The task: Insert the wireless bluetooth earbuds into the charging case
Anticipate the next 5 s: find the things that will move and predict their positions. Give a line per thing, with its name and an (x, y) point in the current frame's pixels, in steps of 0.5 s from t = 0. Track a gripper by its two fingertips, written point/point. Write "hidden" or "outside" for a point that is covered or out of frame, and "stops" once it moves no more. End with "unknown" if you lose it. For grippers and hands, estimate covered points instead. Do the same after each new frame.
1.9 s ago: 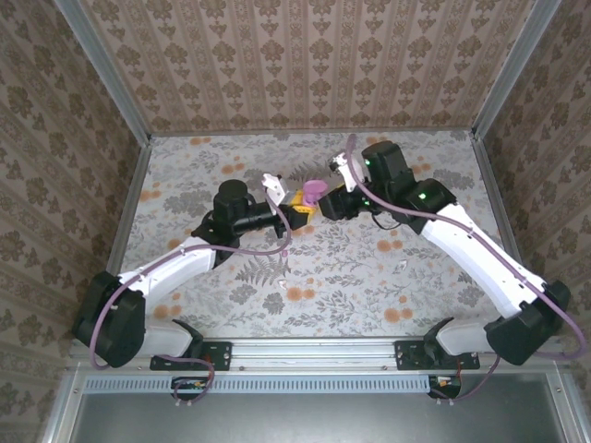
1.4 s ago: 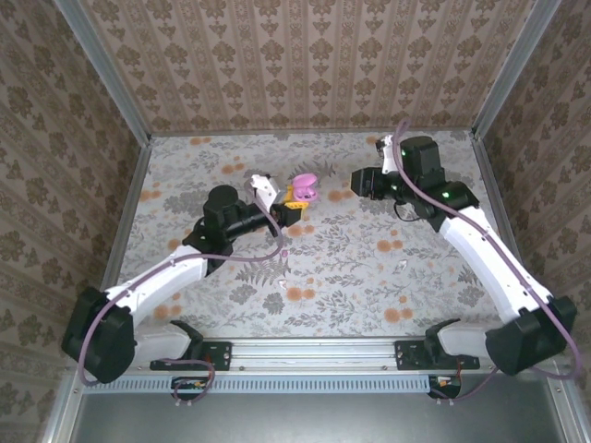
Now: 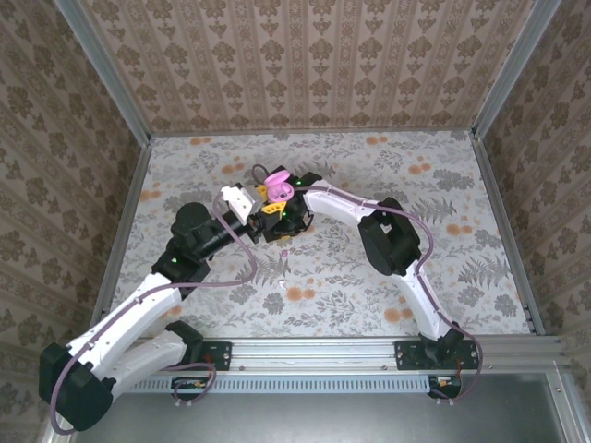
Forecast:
pink earbud: (284, 253) (286, 254) (287, 256) (296, 261) (311, 266) (320, 265) (324, 264) (324, 264) (324, 266) stops
robot's right gripper: (269, 241)/(279, 239) (274, 252)/(283, 249) (279, 256)/(287, 252) (294, 261)/(301, 258) (307, 263)/(314, 261) (326, 258)/(335, 258) (324, 256)/(335, 256) (321, 259)/(334, 259) (319, 265)/(331, 266) (318, 269)/(329, 270) (310, 268)/(321, 270)

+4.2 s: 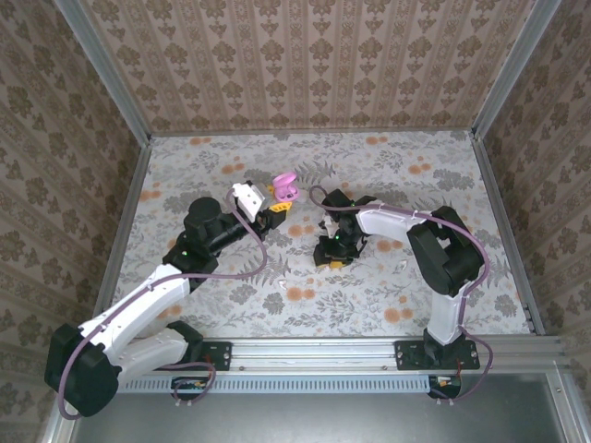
robot's right gripper: (319, 266)/(330, 266) (318, 268)/(329, 270) (309, 268)/(319, 270) (317, 269)/(327, 270) (315, 263)/(325, 264) (315, 264)/(324, 265) stops

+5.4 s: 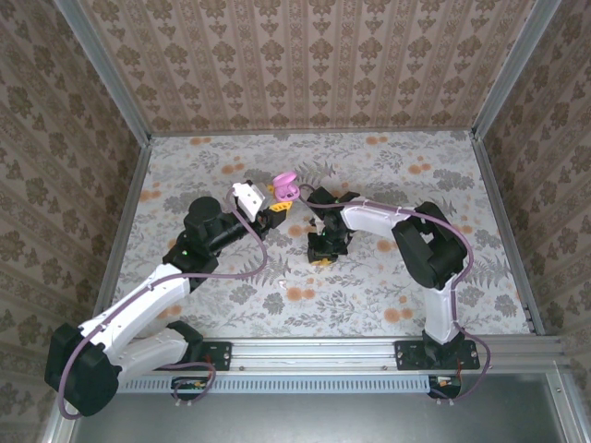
pink charging case: (285, 187) (294, 189) (302, 190) (310, 191) (315, 191) (318, 191) hidden hidden hidden hidden (318, 191)
pink earbud: (319, 264) hidden hidden hidden hidden hidden hidden hidden hidden hidden (314, 196)
robot's left gripper: (281, 192)/(289, 201) (287, 194)/(294, 203) (299, 197)/(305, 205) (308, 198)/(314, 206) (312, 196)/(318, 205) stops
robot's right gripper: (313, 263)/(319, 263) (324, 240)/(330, 241) (337, 215)/(343, 215) (335, 199)/(341, 199) (323, 197)/(329, 197) (317, 196)/(323, 196) (314, 195)/(320, 195) (309, 196)/(317, 196) (308, 195)/(317, 195) (309, 196)/(317, 195) (319, 189)/(327, 188)

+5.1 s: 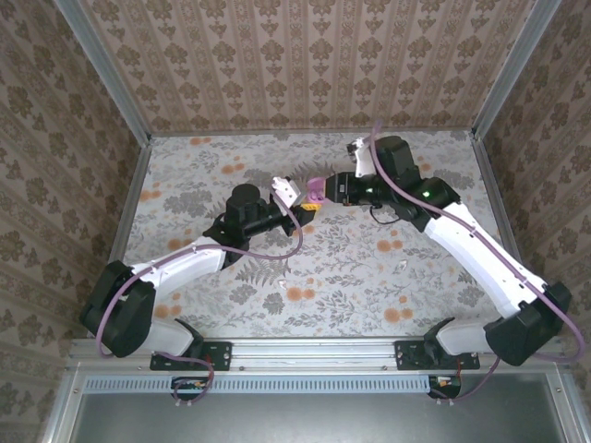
pink charging case: (318, 191) (323, 194) (326, 194) (327, 195) (326, 191) (324, 184) (323, 181) (321, 182) (335, 183) (352, 212) (353, 215)
robot's left gripper: (313, 196)/(318, 204) (318, 199)/(323, 208) (322, 199)/(326, 208) (322, 197)/(326, 207) (321, 193)/(327, 202) (321, 184)/(326, 193) (321, 181)/(326, 190) (319, 180)/(326, 191) (306, 179)/(321, 199) (278, 172)/(301, 190) (261, 177)/(292, 193)
robot's right gripper: (325, 187)/(334, 187) (348, 169)/(359, 173) (331, 167)/(341, 174) (325, 176)/(335, 182) (327, 182)/(336, 189) (326, 179)/(331, 188) (322, 177)/(326, 186) (323, 178)/(325, 183) (338, 179)/(341, 184) (352, 207)/(356, 212) (354, 210)/(358, 215)

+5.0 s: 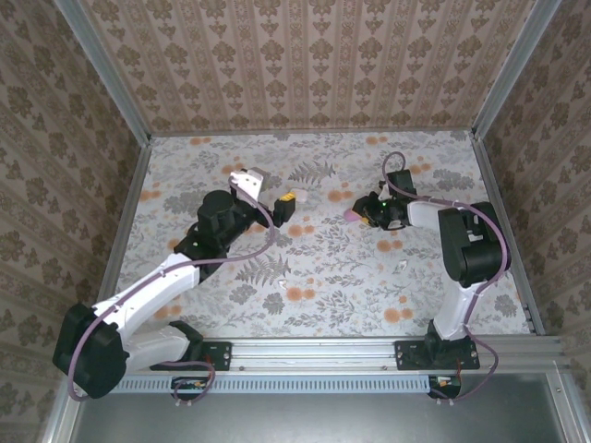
robot's left gripper: (261, 177)/(292, 193) (252, 175)/(284, 186) (251, 175)/(283, 185) (239, 178)/(272, 183) (228, 182)/(259, 183) (216, 188)/(248, 186) (213, 188)/(245, 186) (209, 191)/(240, 188) (207, 192)/(238, 189) stops
robot's right gripper: (353, 210)/(358, 215) (354, 210)/(361, 216) (356, 213)/(366, 221) (365, 204)/(379, 210) (325, 197)/(339, 193) (305, 198)/(317, 189) (297, 202)/(308, 189) (294, 205)/(302, 191) (293, 209)/(299, 196) stops

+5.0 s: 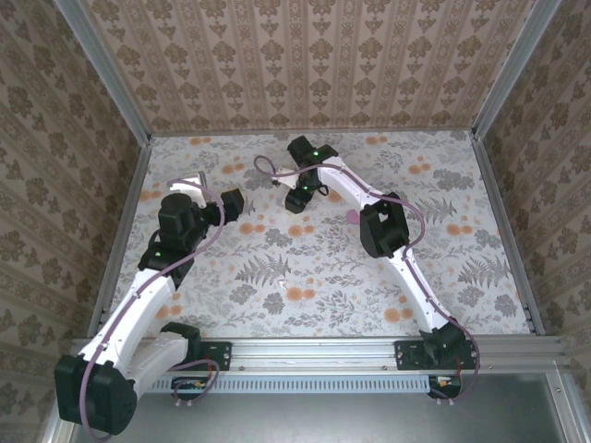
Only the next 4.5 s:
white charging case: hidden hidden (307, 242) (307, 226) (311, 216) (312, 213) (313, 211) (312, 209) (310, 201) (306, 179)
robot's left gripper: (204, 194)/(235, 190) (204, 194)/(235, 190) (229, 205)/(251, 201) (267, 211)/(282, 210) (295, 207)/(304, 209) (304, 211)/(312, 214) (308, 212)/(313, 214) (309, 213)/(313, 214) (308, 206)/(311, 207) (301, 180)/(304, 185)
robot's right gripper: (291, 209)/(297, 197) (293, 216)/(297, 207) (309, 249)/(313, 239) (310, 234)/(316, 222) (311, 225)/(317, 212) (311, 221)/(318, 208) (310, 219)/(316, 206) (309, 218)/(316, 205) (311, 216)/(324, 195) (336, 186)/(352, 174)

